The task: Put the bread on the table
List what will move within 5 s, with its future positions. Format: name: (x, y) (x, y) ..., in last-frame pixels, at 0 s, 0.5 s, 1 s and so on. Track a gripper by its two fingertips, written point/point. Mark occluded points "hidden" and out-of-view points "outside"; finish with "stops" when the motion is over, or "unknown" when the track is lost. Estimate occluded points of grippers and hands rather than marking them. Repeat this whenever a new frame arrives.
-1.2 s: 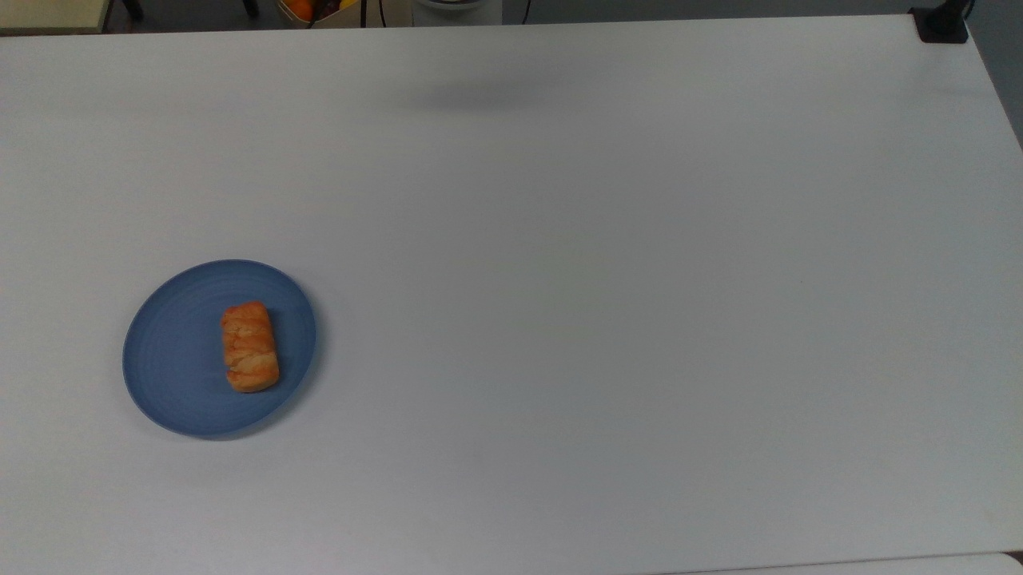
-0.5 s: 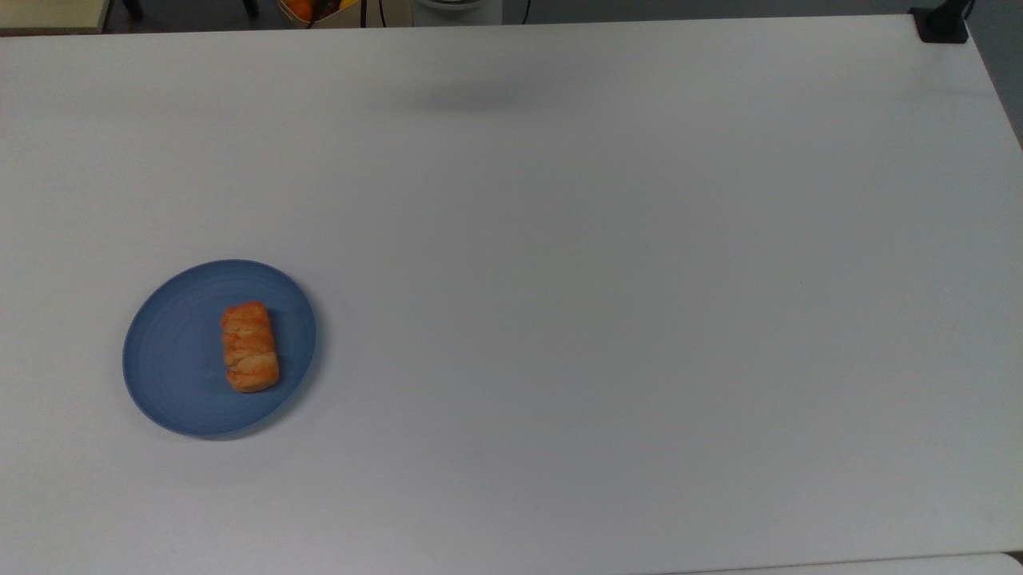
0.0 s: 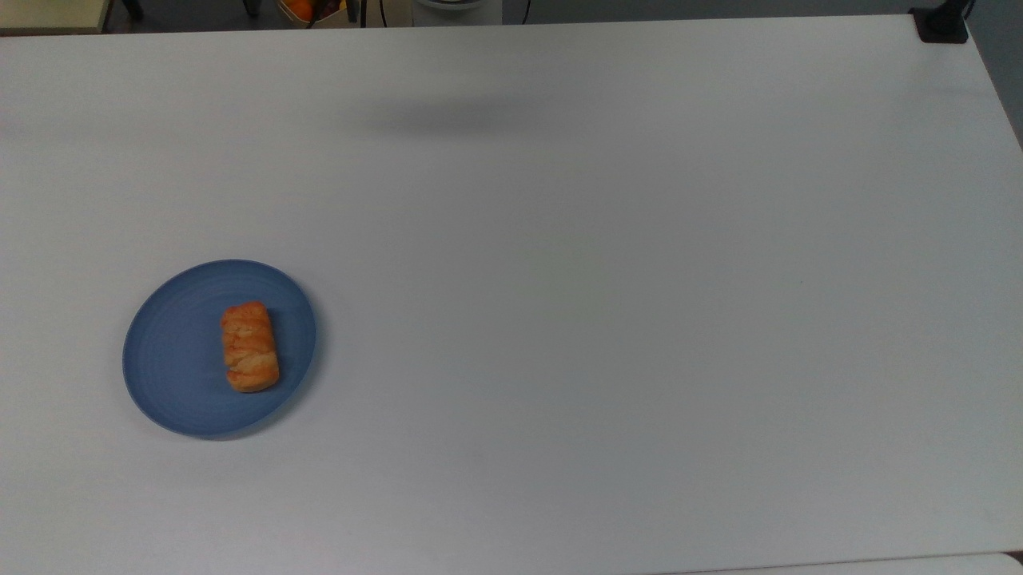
golden bread pastry: (249, 347) (249, 347) (249, 347) (249, 347) (249, 347) (248, 347) (245, 349) (242, 351) (232, 338) (218, 305) (204, 227)
gripper: (261, 7)/(350, 17) (196, 82)/(284, 98) (169, 185)/(257, 198) (184, 281)/(266, 291) (199, 333)/(277, 341) (207, 349)/(279, 357) (220, 355)/(270, 360) (233, 362)/(252, 364) (229, 359)/(243, 360) (208, 316)/(223, 318) (198, 238)/(213, 240)

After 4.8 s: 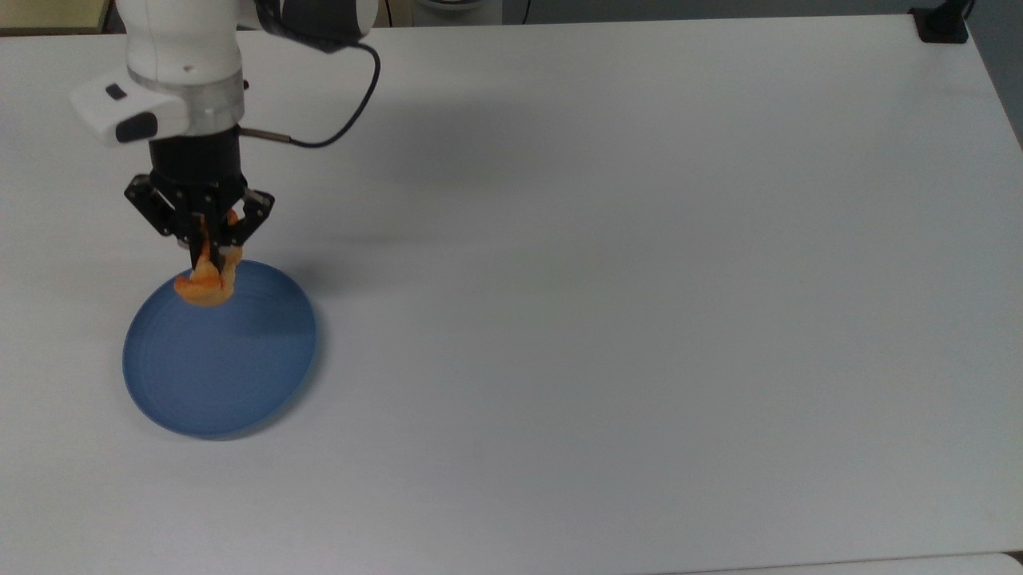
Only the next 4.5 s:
golden bread pastry: (209, 260) (196, 174) (215, 125) (238, 127) (250, 135) stops
gripper: (201, 267)/(216, 269) (187, 179)/(203, 181) (207, 131)/(221, 132) (231, 132)/(246, 133) (238, 140)/(256, 141) (234, 141)/(265, 143) (204, 123)/(268, 127) (219, 78)/(299, 84) (296, 18)/(382, 31) outside/(415, 7)

